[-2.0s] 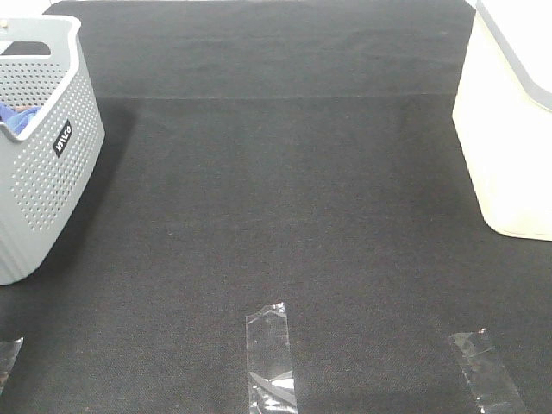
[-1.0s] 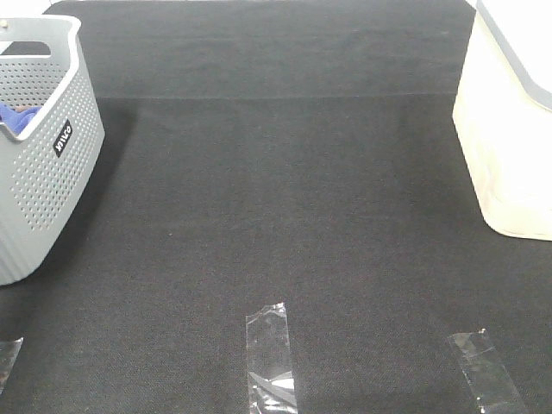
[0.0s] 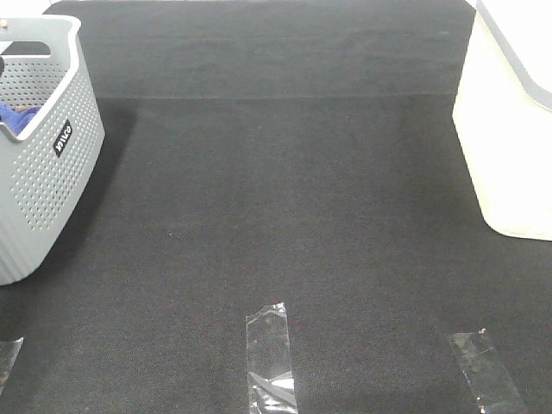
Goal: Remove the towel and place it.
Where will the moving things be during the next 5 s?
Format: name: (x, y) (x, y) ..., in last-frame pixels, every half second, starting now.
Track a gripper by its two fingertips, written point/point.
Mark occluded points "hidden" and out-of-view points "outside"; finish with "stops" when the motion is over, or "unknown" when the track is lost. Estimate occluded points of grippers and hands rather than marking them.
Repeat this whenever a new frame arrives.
grey-purple towel: hidden hidden hidden hidden (14, 95) (33, 67) (103, 68) (176, 86) (198, 93) stops
right gripper: outside outside outside outside outside outside outside outside outside (480, 170)/(482, 154) (384, 145)/(387, 129)

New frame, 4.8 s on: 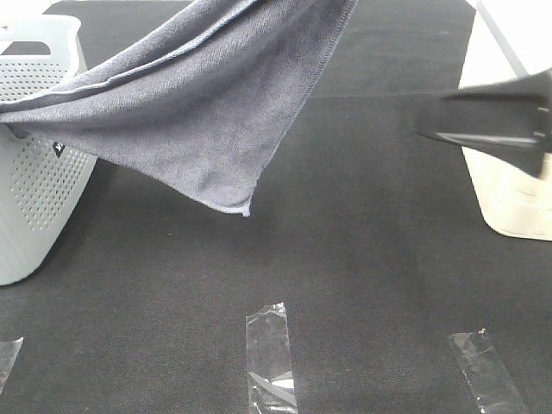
right gripper: (416, 126)/(419, 109) (337, 174)/(337, 160) (292, 213)/(292, 201) (243, 227)/(243, 215) (257, 214)/(254, 203) (251, 235)/(248, 215) (270, 248)/(269, 228) (283, 223)/(283, 207) (284, 179)/(282, 168) (248, 193)/(250, 180) (243, 179)/(243, 171)

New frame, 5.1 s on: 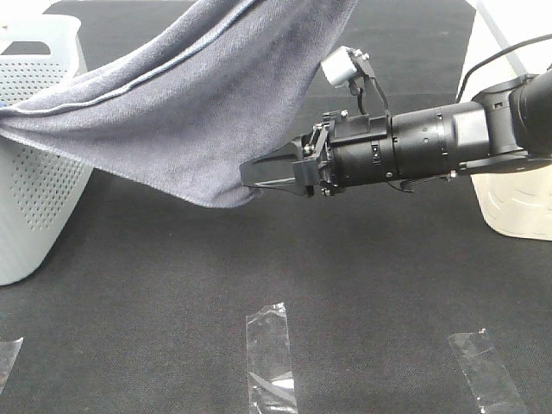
grey-purple towel: (202, 100) (205, 106) (218, 118) (227, 116) (278, 106) (341, 90) (310, 77) (296, 81) (293, 81) (290, 71) (293, 69)
right gripper: (242, 177)/(242, 169) (254, 188)/(252, 180) (281, 177)/(281, 169) (349, 116)/(346, 109) outside outside outside outside outside outside outside

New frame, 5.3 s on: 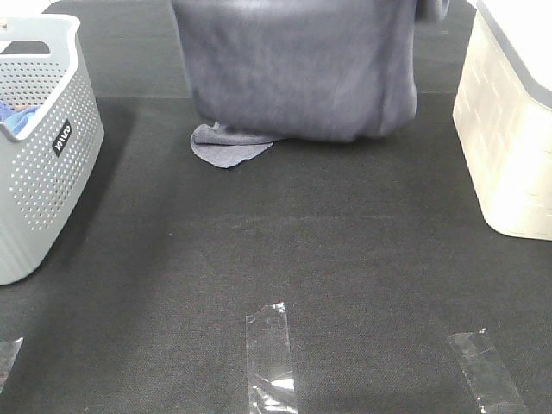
grey-purple towel: (298, 71) (297, 84) (319, 144) (311, 208) (317, 293) (321, 304) (322, 304) (314, 301) (306, 298) stops
left gripper: outside (160, 26)/(168, 26) (162, 126)/(171, 126) (145, 248)/(154, 248) outside outside outside outside outside outside (132, 273)/(171, 246)
right gripper: outside (426, 46)/(432, 46) (461, 147)/(469, 147) (512, 243)/(521, 245) outside outside outside outside outside (528, 318)/(548, 329) (490, 213)/(527, 216)

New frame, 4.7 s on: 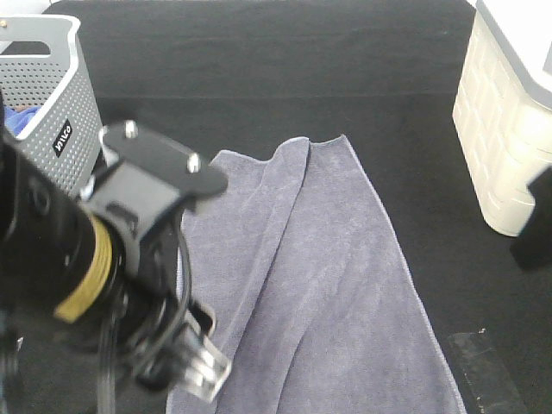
grey-purple towel: (306, 298) (306, 298) (306, 298) (306, 298) (306, 298) (306, 298) (306, 298) (314, 291) (325, 283) stops
left gripper: (150, 382)/(203, 328) (116, 178)/(144, 174) (123, 138)/(146, 138) (170, 138)/(188, 139) (179, 140)/(197, 141) (179, 140)/(197, 141) (179, 140)/(197, 141) (185, 141)/(204, 141) (193, 143)/(213, 141) (200, 151)/(223, 149) (171, 149)/(230, 141)
right gripper: (517, 261)/(545, 269) (467, 172)/(511, 171) (417, 111)/(453, 106) (375, 95)/(406, 91) (347, 125)/(371, 120) (346, 135)/(362, 132) (345, 145)/(353, 143) (366, 126)/(372, 125) (395, 97)/(400, 96) (403, 90)/(408, 90) (403, 91)/(408, 91)

